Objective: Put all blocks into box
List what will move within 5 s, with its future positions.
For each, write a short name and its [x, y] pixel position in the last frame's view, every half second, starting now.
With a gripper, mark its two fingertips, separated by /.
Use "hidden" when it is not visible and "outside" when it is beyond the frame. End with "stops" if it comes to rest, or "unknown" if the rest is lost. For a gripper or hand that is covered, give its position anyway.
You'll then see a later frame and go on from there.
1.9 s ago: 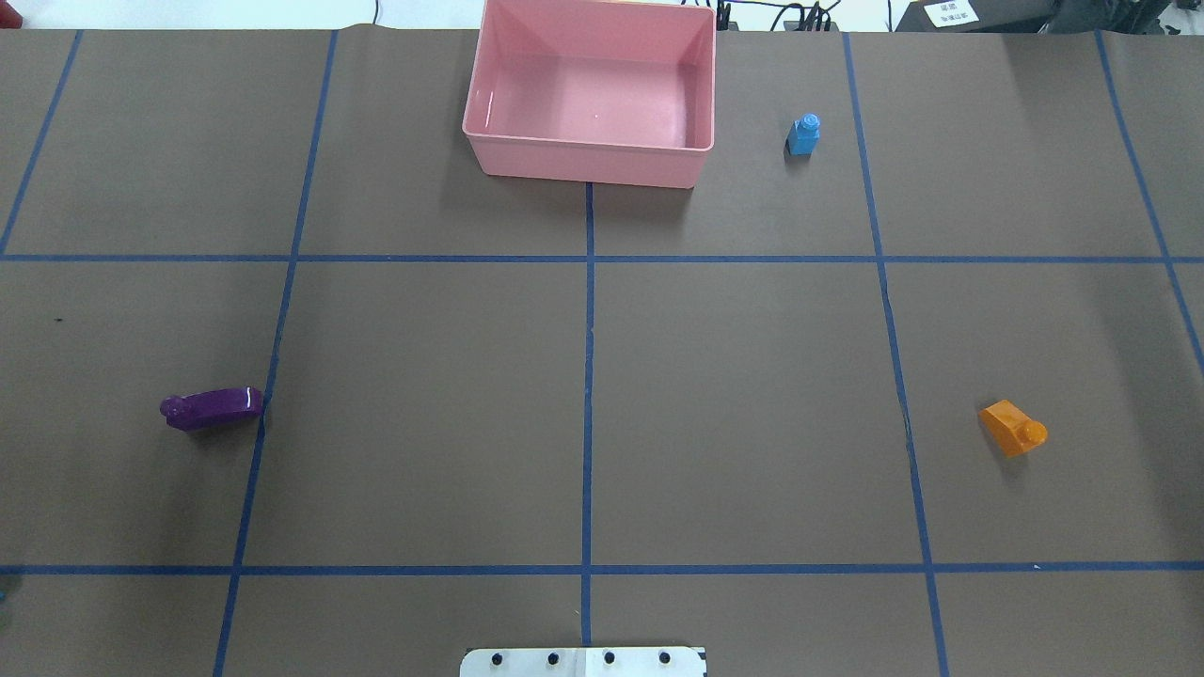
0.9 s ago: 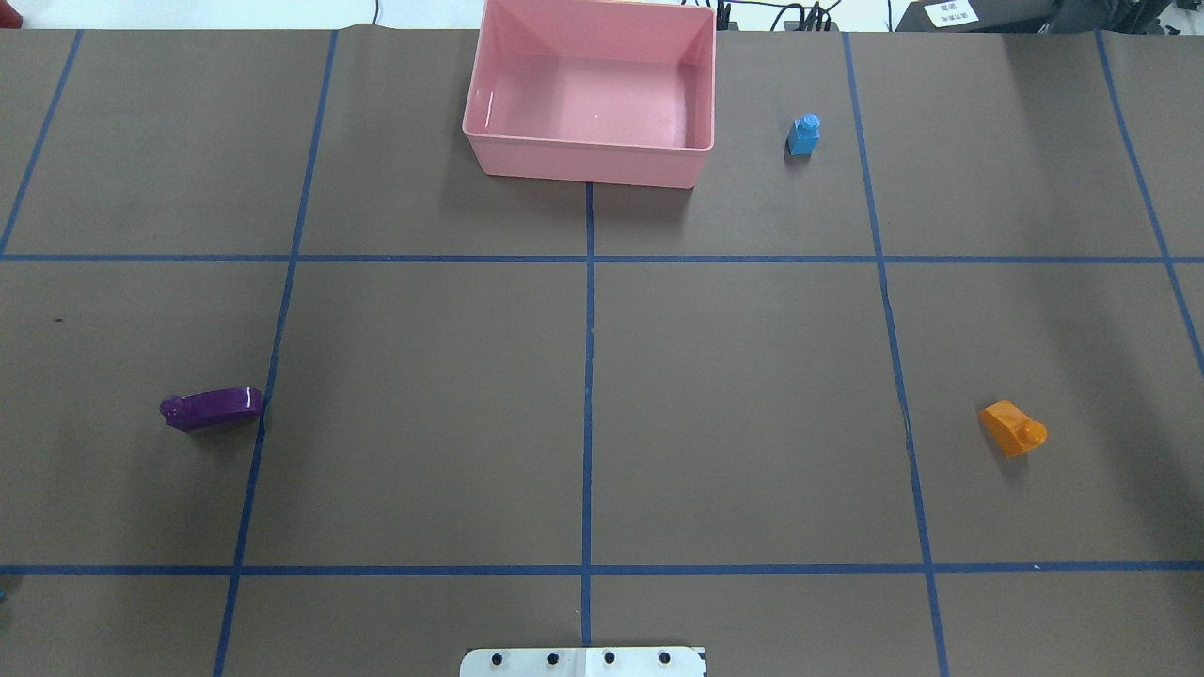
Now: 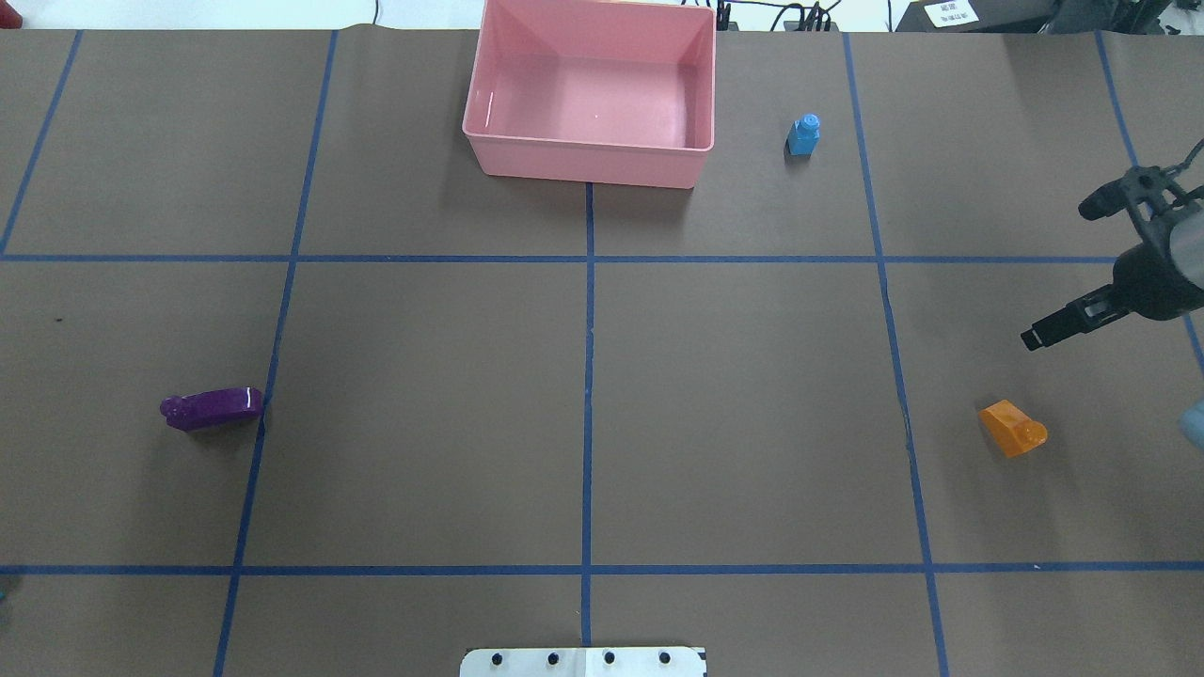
orange block: [1012, 427] [1012, 427] [1012, 427] [1009, 427] [1030, 369] [1043, 265] [1029, 181] [1008, 136] [960, 83] [889, 39] [811, 19]
robot's left gripper: outside outside outside outside outside outside/[36, 294] [97, 318]/[137, 364] [171, 334]/[206, 386] [194, 351]/[227, 405] [197, 365]/[229, 419] [194, 374]/[226, 426]
robot's right gripper: [1027, 340]/[1084, 316] [1007, 403]/[1061, 375] [996, 446]/[1051, 417] [1010, 449]/[1039, 433] [1023, 401]/[1044, 390] [1054, 288]/[1076, 281] [1027, 201]/[1050, 197] [1005, 159]/[1029, 157] [957, 101]/[982, 101] [880, 53]/[906, 54] [798, 33]/[825, 34]

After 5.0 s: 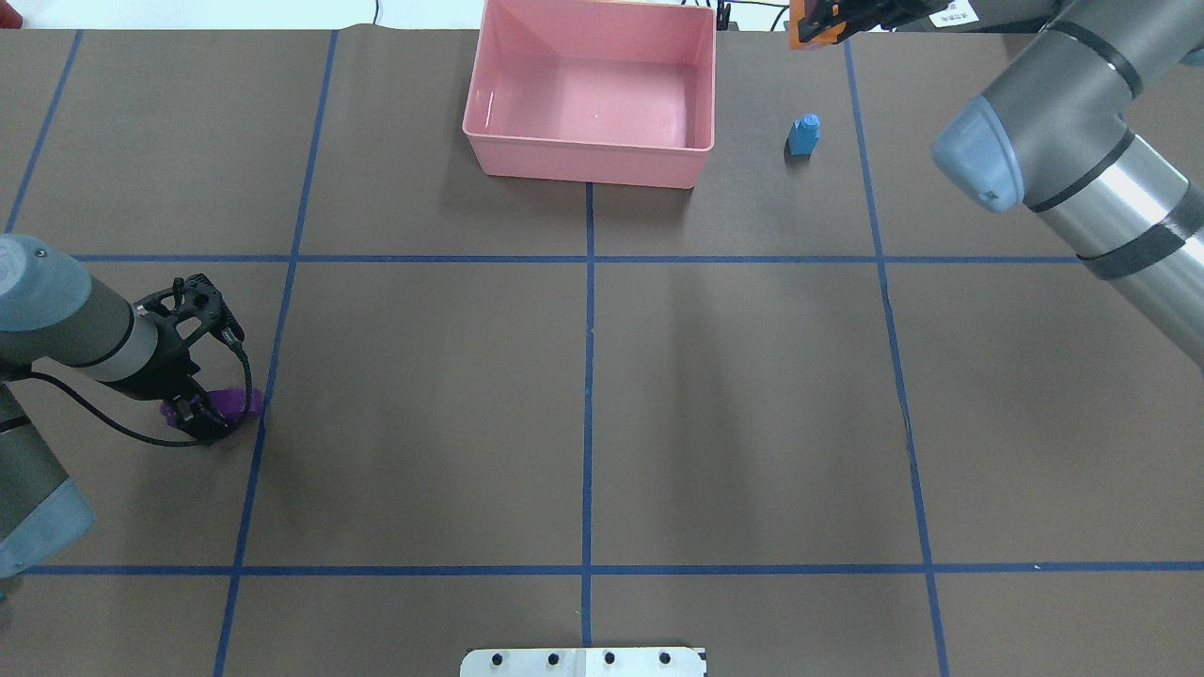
orange block: [813, 19] [770, 14] [724, 9] [678, 24] [648, 57] [625, 97] [619, 118] stops
purple block: [213, 408] [216, 406] [221, 404] [219, 371] [203, 312] [226, 277] [284, 222] [348, 150] [451, 94] [544, 54] [563, 45]
robot's left gripper: [194, 373]/[226, 426] [193, 387]/[219, 426] [207, 412]/[223, 428] [214, 376]/[232, 390] [195, 319]/[213, 331] [216, 292]/[235, 301] [280, 240]/[304, 241] [344, 172]/[370, 169] [435, 97]/[460, 88] [535, 49]/[560, 37] [553, 40]/[577, 29]
robot's right gripper: [801, 34]/[828, 35] [758, 26]/[786, 28] [706, 11]/[733, 12] [660, 27]/[687, 27] [633, 66]/[657, 65] [613, 61]/[652, 60] [631, 59]/[704, 62] [748, 97]/[822, 86] [811, 106]/[880, 88] [814, 106]/[875, 89] [805, 104]/[864, 87]

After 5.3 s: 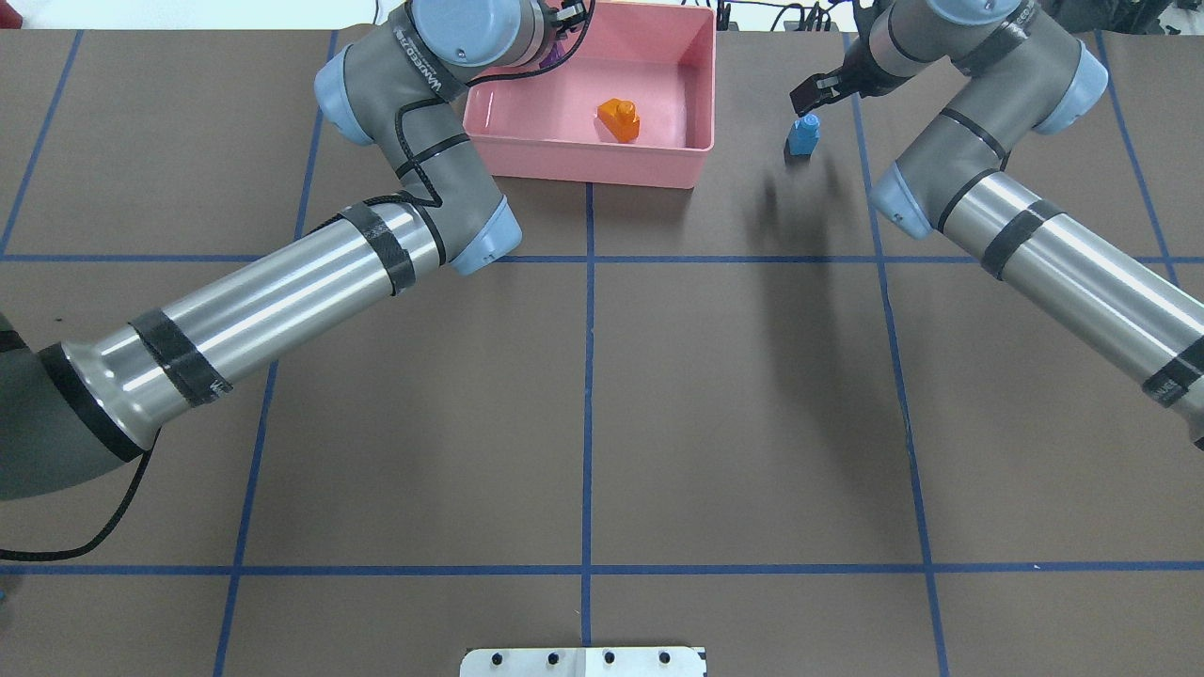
orange block: [619, 118] [623, 122] [623, 122] [623, 122] [623, 122] [623, 122] [623, 122] [623, 122] [623, 122] [633, 130] [640, 135]
purple block: [553, 47] [579, 88] stops
small blue block: [803, 135] [803, 135] [803, 135] [804, 135] [805, 129] [801, 84] [786, 10] [691, 19] [639, 39] [632, 83] [626, 113]
robot's left gripper: [533, 43]/[558, 32] [506, 48]/[566, 22] [511, 22]/outside [440, 41]/[516, 24] [294, 109]/[375, 107] [148, 218]/[231, 230] [52, 287]/[134, 316] outside/[61, 372] outside outside outside
robot's right gripper: [800, 110]/[858, 92] [775, 124]/[831, 105] [775, 135]/[830, 117] [779, 138]/[831, 120] [792, 128]/[813, 121] [791, 82]/[813, 76] outside [669, 13]/[694, 12] [622, 30]/[648, 28] [595, 2]/[649, 1] outside

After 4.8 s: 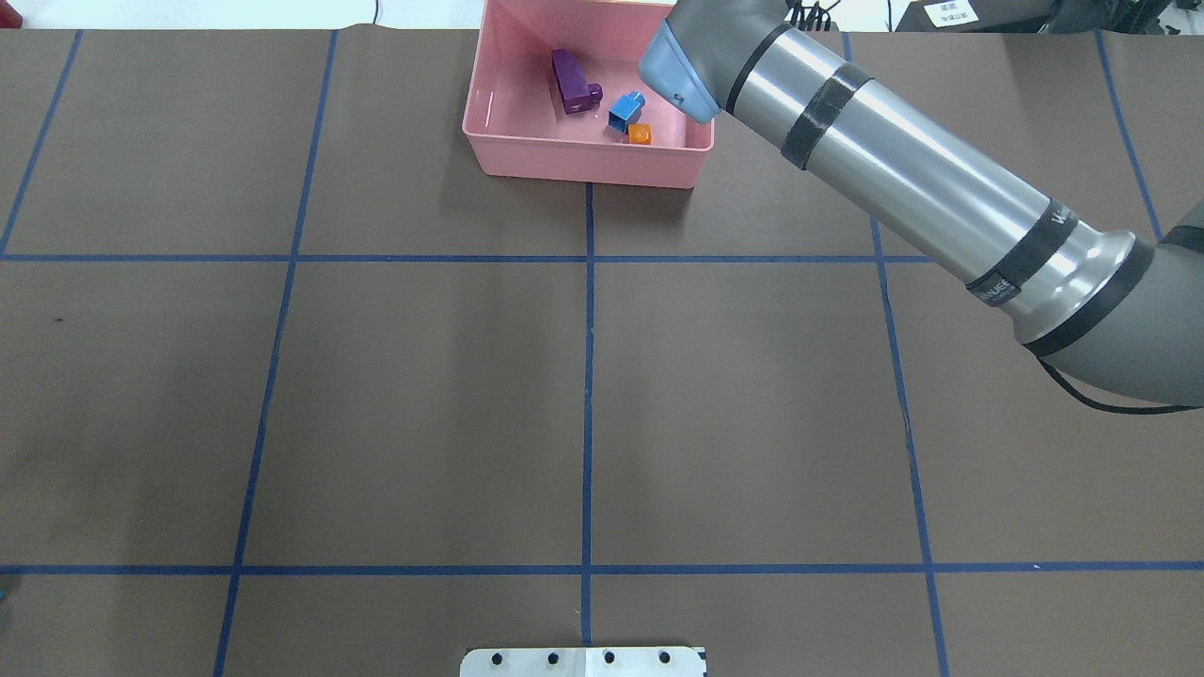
long blue block: [0, 594] [0, 594] [0, 594] [0, 594] [0, 594] [0, 594] [0, 594] [0, 595] [0, 602] [54, 621] [199, 548]
robot's left gripper: outside outside outside outside outside outside outside outside outside [49, 617]/[64, 630] [205, 534]/[220, 542]
robot's right gripper: outside outside outside [734, 6]/[810, 14] [773, 42]/[850, 49] [801, 72]/[879, 75] [831, 99]/[909, 101] [898, 127]/[974, 122] [997, 147]/[1075, 133] [1052, 178]/[1130, 163] [1170, 280]/outside

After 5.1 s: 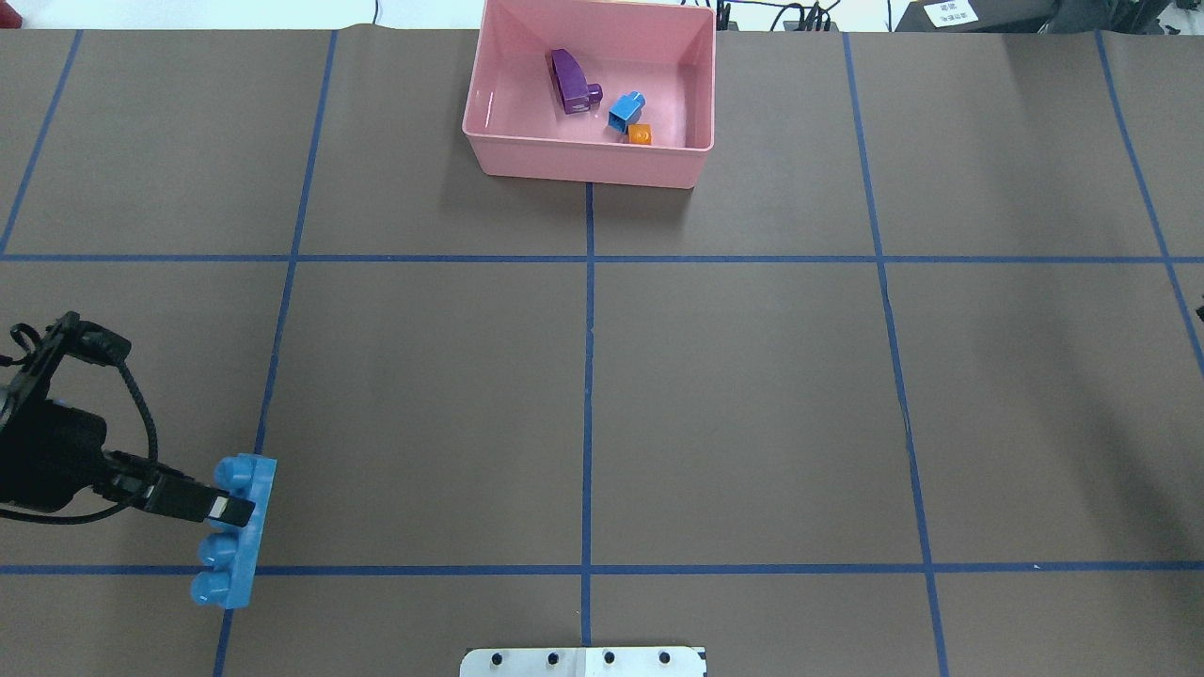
long blue block: [235, 530] [300, 447] [347, 393] [391, 360] [414, 340] [436, 321] [503, 260] [587, 180] [638, 88] [583, 58] [551, 88]
robot's left gripper: [232, 509]/[247, 517] [300, 422]/[316, 426] [344, 372]/[361, 374] [386, 338]/[404, 340] [409, 318]/[429, 319] [426, 306]/[446, 307] [485, 254]/[507, 253] [570, 171]/[595, 166] [614, 70]/[639, 60] [554, 34]/[575, 19] [515, 58]/[535, 42]
robot's right gripper: [1202, 317]/outside outside outside outside outside outside outside outside outside outside outside

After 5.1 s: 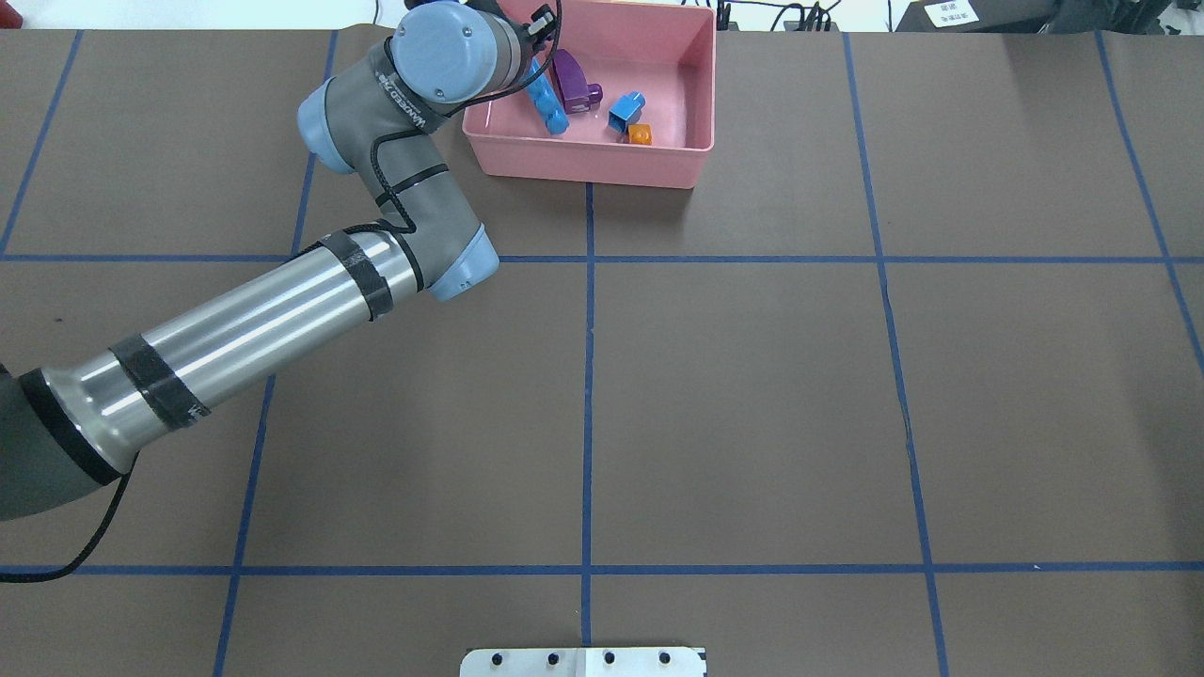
green block: hidden hidden hidden [1006, 9] [907, 11] [737, 13] [681, 50] [641, 91] [602, 132] stops
robot's left gripper: [510, 63]/[535, 44] [513, 71]/[567, 29] [473, 91]/[531, 49] [375, 90]/[441, 57] [295, 76]/[367, 53] [218, 87]/[296, 76] [144, 102]/[227, 101] [117, 118]/[201, 119] [65, 121]/[151, 130] outside/[42, 155] outside
robot's right gripper: outside outside outside [1099, 5]/outside [820, 1]/outside [707, 7]/[733, 2] [628, 36]/[653, 32] [599, 45]/[634, 42] [562, 23]/[635, 23] [663, 6]/outside [903, 55]/[988, 30]

